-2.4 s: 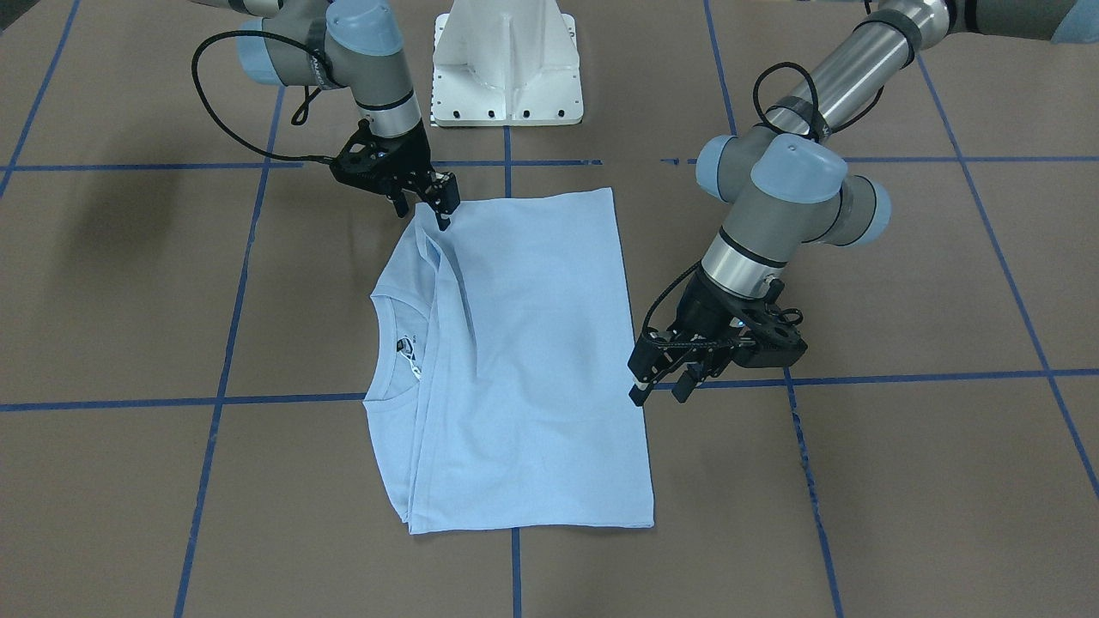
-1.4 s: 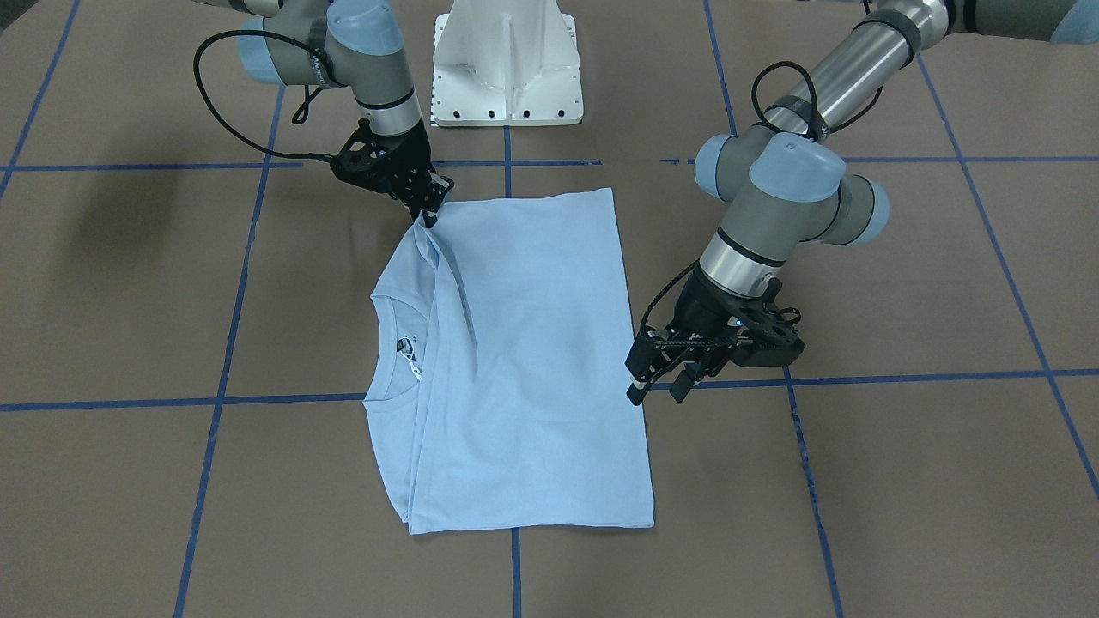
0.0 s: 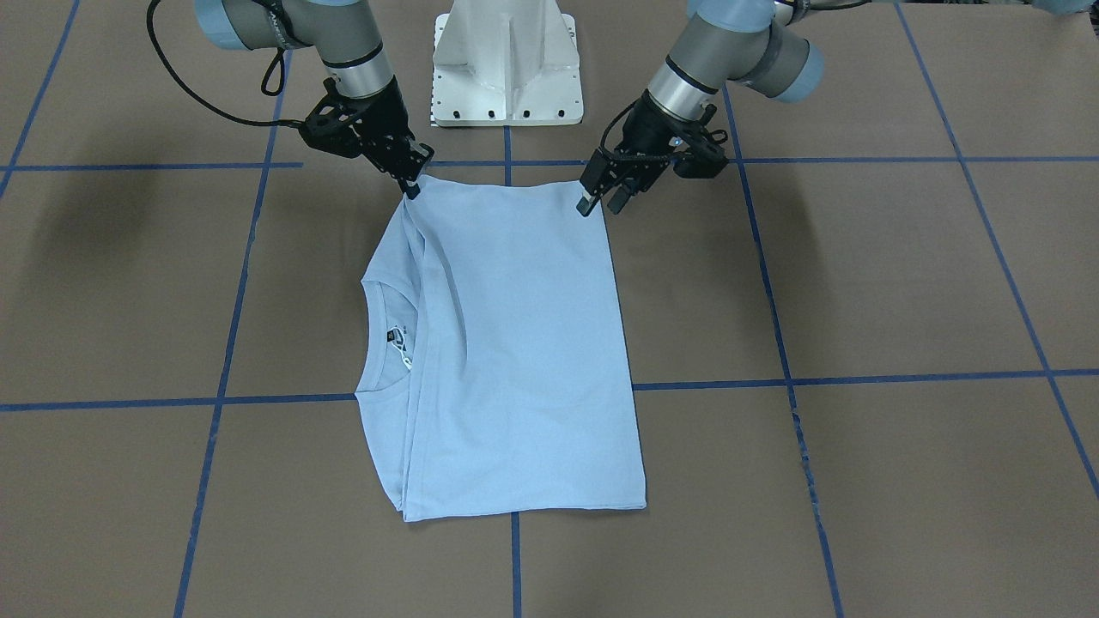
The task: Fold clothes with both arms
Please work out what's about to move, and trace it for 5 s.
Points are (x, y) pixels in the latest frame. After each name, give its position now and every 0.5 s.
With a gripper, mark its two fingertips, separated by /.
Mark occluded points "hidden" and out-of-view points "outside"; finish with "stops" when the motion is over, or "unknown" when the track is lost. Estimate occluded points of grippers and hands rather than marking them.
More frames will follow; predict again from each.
light blue t-shirt: (505, 354) (505, 354) (505, 354) (505, 354) (504, 345) (499, 312) (494, 279) (493, 274) (497, 309) (501, 344) (503, 360)
robot's left gripper: (606, 208)/(578, 210) (598, 176)/(574, 182) (598, 178)/(577, 183) (593, 183)/(582, 186) (584, 181)/(584, 181) (575, 138)/(574, 138) (564, 66)/(564, 66) (571, 116)/(570, 116) (606, 221)/(605, 221) (641, 351)/(640, 352) (693, 442)/(659, 446)
robot's right gripper: (413, 198)/(412, 197) (414, 198)/(413, 198) (414, 198)/(413, 198) (413, 198)/(412, 198) (412, 199)/(411, 198) (402, 184)/(401, 183) (381, 143)/(380, 143) (381, 173)/(380, 173) (398, 256)/(397, 256) (410, 366)/(409, 366) (405, 463)/(370, 447)

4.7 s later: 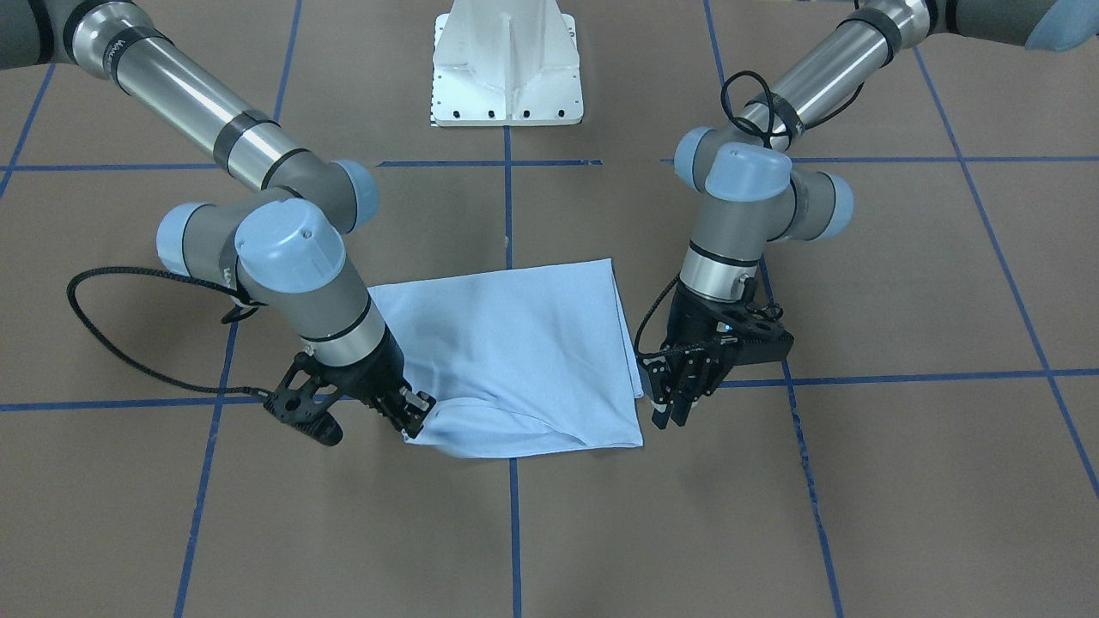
robot's left gripper: (666, 421)/(660, 422) (711, 424)/(657, 427) (812, 384)/(748, 372) (1054, 350)/(965, 329) outside outside outside outside outside stops
robot's right gripper: (415, 429)/(403, 424) (392, 464)/(339, 442) (215, 451)/(152, 442) outside outside outside outside outside outside outside outside

